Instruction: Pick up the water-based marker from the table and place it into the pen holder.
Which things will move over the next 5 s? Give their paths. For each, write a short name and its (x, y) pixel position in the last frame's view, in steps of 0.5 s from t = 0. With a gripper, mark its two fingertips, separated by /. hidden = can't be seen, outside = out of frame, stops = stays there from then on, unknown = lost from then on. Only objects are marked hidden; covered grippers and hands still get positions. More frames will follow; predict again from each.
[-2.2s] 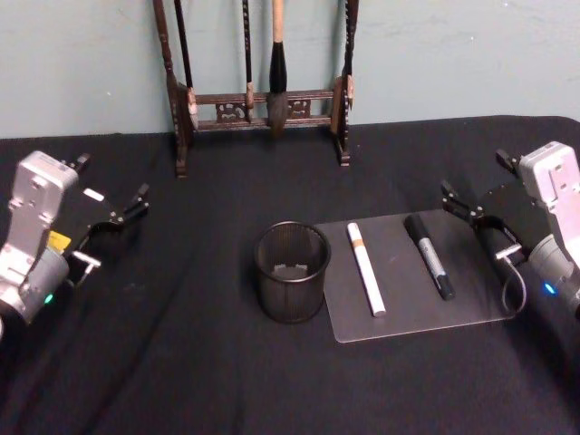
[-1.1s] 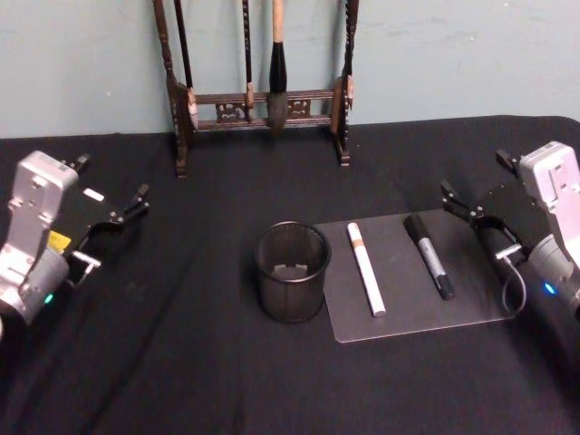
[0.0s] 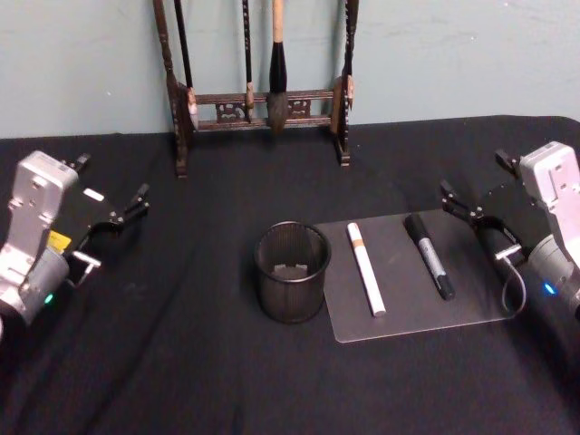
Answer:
robot's right gripper: (447, 190)/(500, 160) (436, 191)/(488, 166) (416, 201)/(464, 180) (395, 217)/(440, 193) (373, 233)/(415, 208) (358, 244)/(398, 217) (346, 260)/(385, 230) (340, 269)/(378, 239) (341, 271)/(378, 241) (339, 275)/(376, 245) (339, 277)/(377, 247)

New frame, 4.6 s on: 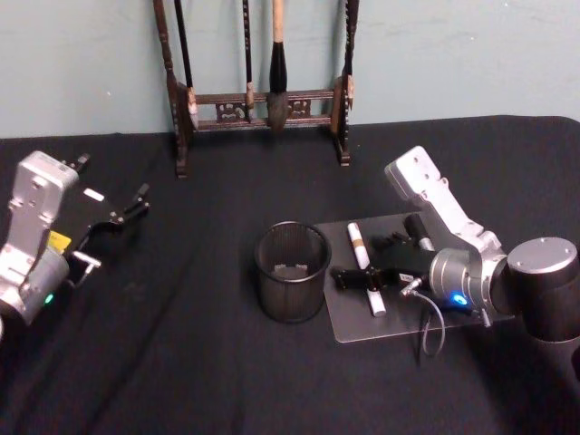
white marker with orange band: (366, 269) (366, 269) (365, 270) (366, 270) (368, 269) (367, 239) (364, 191) (343, 164) (315, 164) (298, 177) (287, 190)
robot's right gripper: (339, 275)/(376, 246) (339, 277)/(377, 247) (344, 272)/(371, 250) (353, 265)/(363, 257) (355, 264)/(362, 258) (357, 243)/(365, 238) (361, 178)/(369, 173) (339, 146)/(347, 141) (306, 155)/(313, 149) (289, 171)/(297, 165) (277, 184)/(284, 177)

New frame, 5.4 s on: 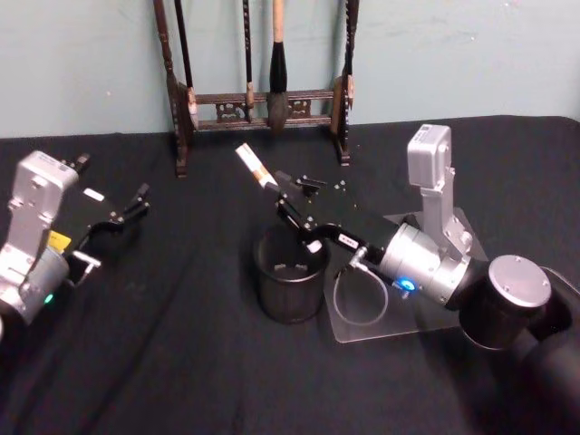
white marker with orange band: (279, 198) (274, 210) (276, 222) (279, 235) (283, 248) stops
robot's right gripper: (271, 192)/(277, 185) (265, 203)/(272, 196) (265, 206)/(272, 199) (256, 212)/(277, 190) (251, 220)/(285, 183) (291, 184)/(330, 148) (359, 185)/(404, 156) (385, 218)/(430, 197) (395, 241)/(440, 219) (396, 255)/(440, 233) (396, 258)/(441, 237)

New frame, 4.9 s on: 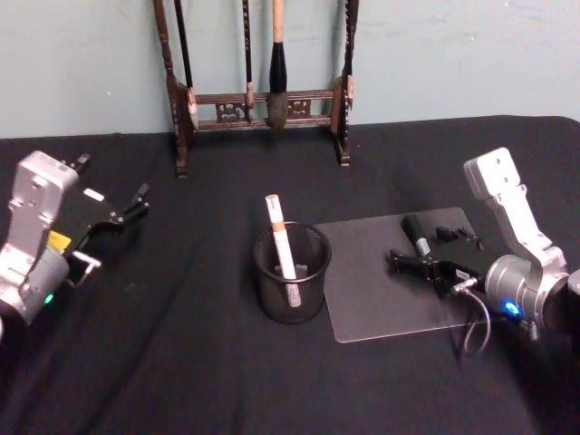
black and grey marker: (427, 257) (427, 257) (427, 257) (427, 257) (426, 257) (424, 252) (412, 237) (364, 194) (320, 175) (291, 192) (282, 205)
robot's right gripper: (396, 259)/(440, 237) (399, 259)/(444, 238) (398, 260)/(443, 240) (399, 260)/(443, 240) (406, 256)/(434, 243) (417, 252)/(426, 248) (407, 234)/(416, 230) (364, 162)/(373, 156) (308, 168)/(316, 161) (284, 188)/(291, 181) (278, 200)/(285, 193)

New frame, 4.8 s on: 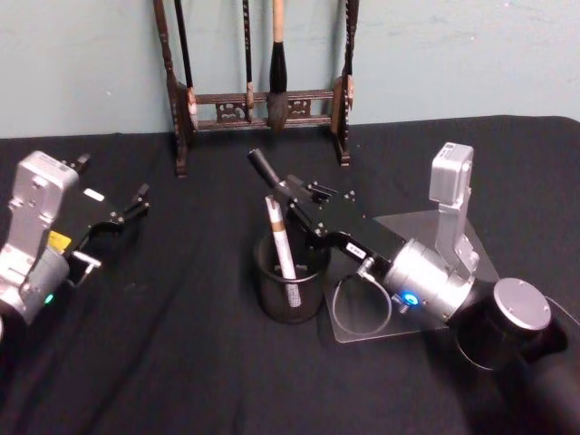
black and grey marker: (284, 200) (279, 211) (278, 220) (277, 234) (276, 249) (275, 263) stops
robot's right gripper: (280, 195)/(288, 188) (275, 206)/(282, 200) (272, 208)/(283, 199) (262, 216)/(289, 190) (312, 170)/(353, 141) (395, 169)/(444, 145) (390, 200)/(437, 171) stops

